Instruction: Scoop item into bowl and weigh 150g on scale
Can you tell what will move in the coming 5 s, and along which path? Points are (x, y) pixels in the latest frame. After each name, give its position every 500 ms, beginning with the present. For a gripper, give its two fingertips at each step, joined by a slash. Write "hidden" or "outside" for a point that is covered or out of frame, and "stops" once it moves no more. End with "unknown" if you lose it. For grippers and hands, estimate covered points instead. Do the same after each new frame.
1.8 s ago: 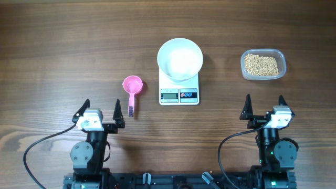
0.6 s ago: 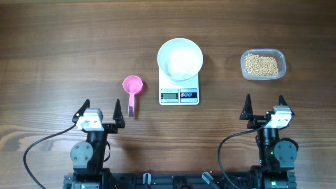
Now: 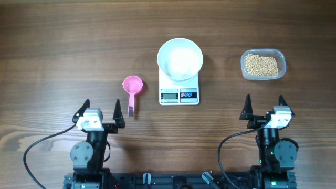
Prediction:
pink measuring scoop: (132, 91) (132, 91) (132, 91) (132, 91) (132, 91) (132, 91) (132, 91) (133, 91) (133, 91) (132, 90) (117, 57)
robot's left gripper: (89, 100)/(118, 100) (88, 100)/(117, 100) (62, 92)/(101, 94) (89, 93)/(118, 85) (98, 96)/(120, 86) (118, 104)/(133, 93) (130, 102)/(142, 96) (133, 100)/(139, 98) (135, 101)/(141, 98) (138, 100)/(138, 99) (132, 76)/(132, 76)

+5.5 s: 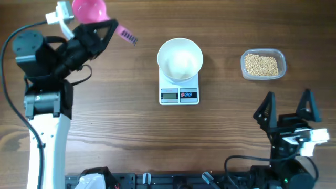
pink measuring scoop: (98, 17) (121, 11) (152, 10) (168, 17) (170, 19) stops
robot's left gripper: (115, 23)/(115, 23) (133, 20)/(133, 20) (170, 6)/(170, 6) (182, 22)/(182, 22) (185, 23)/(185, 23) stops
robot's right gripper: (271, 93)/(307, 90) (225, 39)/(239, 19) (195, 22)/(191, 39) (190, 28)/(190, 34) (189, 32)/(189, 35) (193, 30)/(193, 33) stops

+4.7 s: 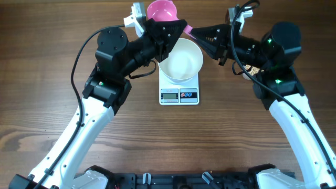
pink measuring scoop: (170, 18) (171, 19) (172, 19) (184, 16) (237, 20) (277, 32) (282, 31) (280, 30) (280, 28) stops
robot's left gripper: (185, 23)/(185, 23) (185, 23)/(185, 23) (187, 23)/(187, 23) (186, 33)/(191, 14) (149, 59)/(167, 42) (140, 59)/(140, 59) (162, 76)/(162, 76) (184, 90)/(184, 90) (178, 85)/(178, 85) (182, 96)/(182, 96) (190, 94)/(190, 94)
robot's right gripper: (192, 32)/(192, 33) (192, 31)/(192, 33) (192, 32)/(192, 33) (195, 29)/(195, 29) (258, 24)/(259, 25) (280, 40)/(280, 40) (283, 40)/(283, 40) (280, 39)/(281, 39) (281, 35)/(281, 36) stops

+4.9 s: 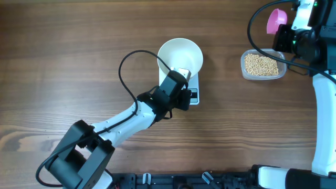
pink measuring scoop: (280, 26) (280, 25) (281, 25) (281, 25) (281, 25) (281, 25) (281, 25) (280, 26) (280, 28) (276, 37) (275, 46)
robot's left gripper: (188, 94)/(188, 94) (183, 92)/(183, 92) (181, 94)/(181, 94) (184, 94)/(184, 94) (182, 93)/(182, 93) (183, 93)/(183, 93) (183, 94)/(183, 94) (183, 94)/(183, 94) (182, 82)/(182, 82) (89, 88)/(113, 82) (75, 119)/(105, 111)
robot's right gripper: (281, 34)/(281, 34) (282, 33)/(282, 33) (282, 32)/(282, 33) (282, 32)/(282, 32) (282, 32)/(282, 32) (282, 32)/(282, 32) (282, 33)/(282, 33) (282, 33)/(282, 33) (282, 33)/(282, 33) (279, 42)/(279, 42) (277, 53)/(277, 53)

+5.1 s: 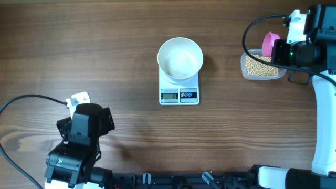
pink measuring scoop: (275, 47) (279, 29) (279, 27) (278, 36) (279, 23) (275, 28) (273, 36) (273, 36) (274, 34) (278, 32) (282, 30)
robot's left gripper: (72, 119)/(103, 111) (71, 116)/(101, 107) (76, 115)/(106, 107) (74, 115)/(104, 107) (81, 97)/(111, 90) (127, 103)/(151, 103) (135, 86)/(159, 90) (141, 85)/(163, 90) stops
robot's right gripper: (277, 53)/(277, 53) (281, 36)/(281, 36) (281, 36)/(281, 35) (279, 44)/(279, 44) (283, 19)/(284, 19) (277, 35)/(277, 35) (275, 42)/(276, 42) (275, 42)/(276, 42) (276, 41)/(276, 41) (273, 55)/(273, 55) (277, 49)/(278, 49)

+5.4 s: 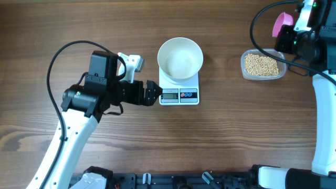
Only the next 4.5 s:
pink measuring scoop: (285, 29) (280, 42) (276, 54) (272, 63) (269, 64) (268, 65) (266, 65) stops
robot's right gripper: (285, 36)/(286, 36) (277, 53)/(278, 53) (275, 59)/(275, 59) (270, 69)/(271, 69) (264, 69)/(264, 69) (270, 70)/(271, 70) (267, 71)/(267, 71) (274, 76)/(274, 76) (269, 75)/(270, 75) (269, 75)/(269, 76)

